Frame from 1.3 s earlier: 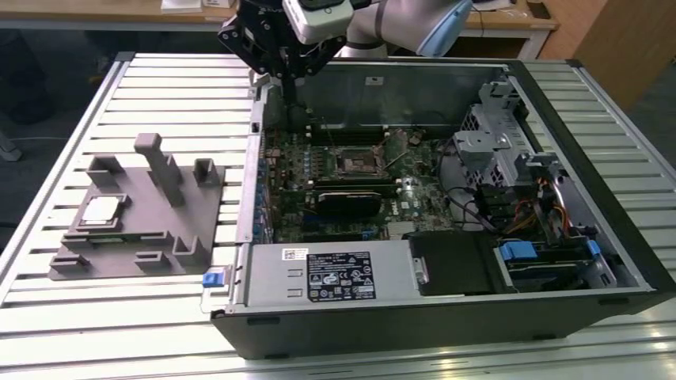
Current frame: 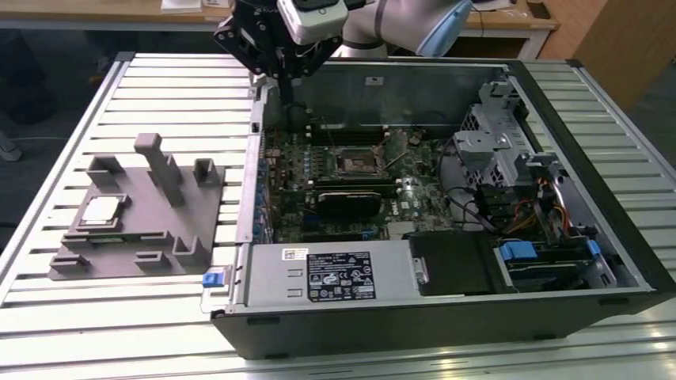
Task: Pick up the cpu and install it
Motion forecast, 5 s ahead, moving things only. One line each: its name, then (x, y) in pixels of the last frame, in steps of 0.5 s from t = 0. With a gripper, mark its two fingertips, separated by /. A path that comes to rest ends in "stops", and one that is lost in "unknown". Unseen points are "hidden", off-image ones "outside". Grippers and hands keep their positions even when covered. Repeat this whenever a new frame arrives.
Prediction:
gripper: (290, 109)/(289, 109) (289, 109)/(288, 109) (288, 109)/(287, 109) (286, 109)/(286, 109) (284, 109)/(283, 109) (282, 109)/(281, 109) (280, 109)/(280, 109) (278, 109)/(278, 109) stops

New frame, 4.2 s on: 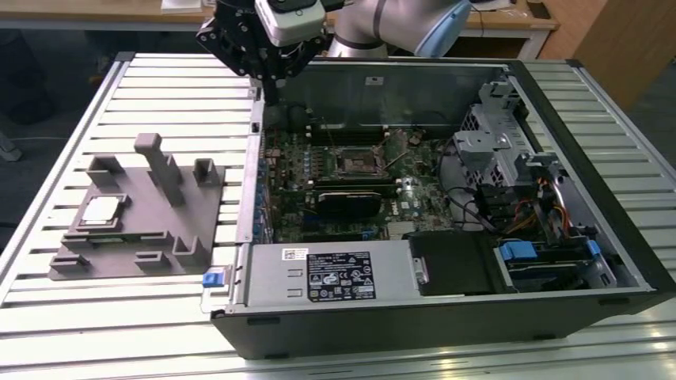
gripper: (276, 110)/(275, 110) (274, 110)/(274, 110) (272, 110)/(272, 110) (270, 110)/(270, 110) (268, 110)/(267, 110) (265, 111)/(264, 111) (262, 111)/(262, 111) (259, 111)/(259, 111) (256, 111)/(255, 111) (253, 111)/(253, 111) (251, 111)/(250, 111)

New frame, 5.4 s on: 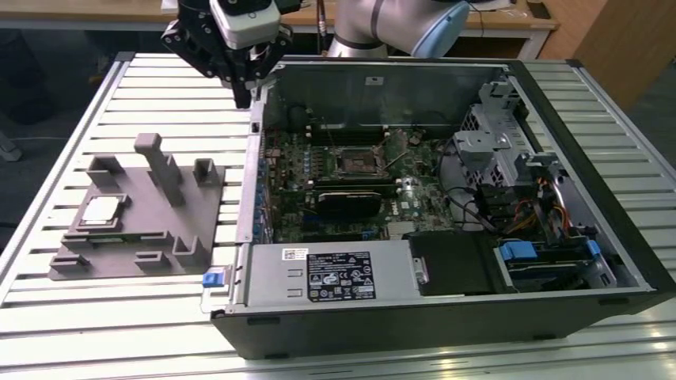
gripper: (248, 112)/(248, 112) (246, 112)/(245, 112) (243, 112)/(243, 112) (240, 112)/(240, 112) (237, 112)/(237, 112) (234, 112)/(233, 112) (231, 113)/(230, 113) (228, 113)/(228, 113) (225, 113)/(224, 113) (222, 113)/(222, 113) (219, 114)/(219, 114)

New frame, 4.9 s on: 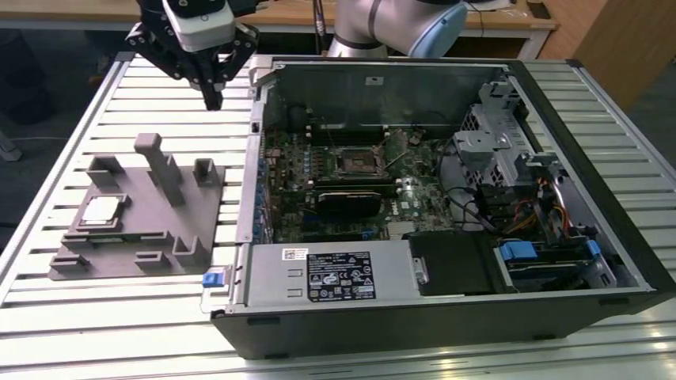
gripper: (220, 114)/(219, 114) (217, 114)/(216, 114) (214, 114)/(213, 114) (210, 114)/(210, 114) (207, 114)/(207, 114) (204, 115)/(204, 115) (200, 115)/(200, 115) (196, 115)/(195, 115) (191, 115)/(191, 115) (183, 116)/(183, 116) (172, 116)/(171, 116)

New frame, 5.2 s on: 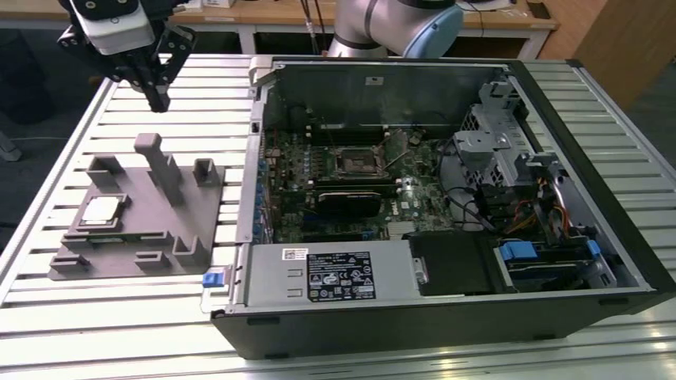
gripper: (168, 116)/(168, 116) (161, 116)/(160, 116) (154, 117)/(154, 117) (148, 117)/(147, 117) (141, 117)/(141, 117) (135, 118)/(134, 118) (120, 118)/(119, 118) (101, 119)/(100, 119) (81, 120)/(81, 120) (67, 120)/(67, 120) (58, 121)/(57, 121)

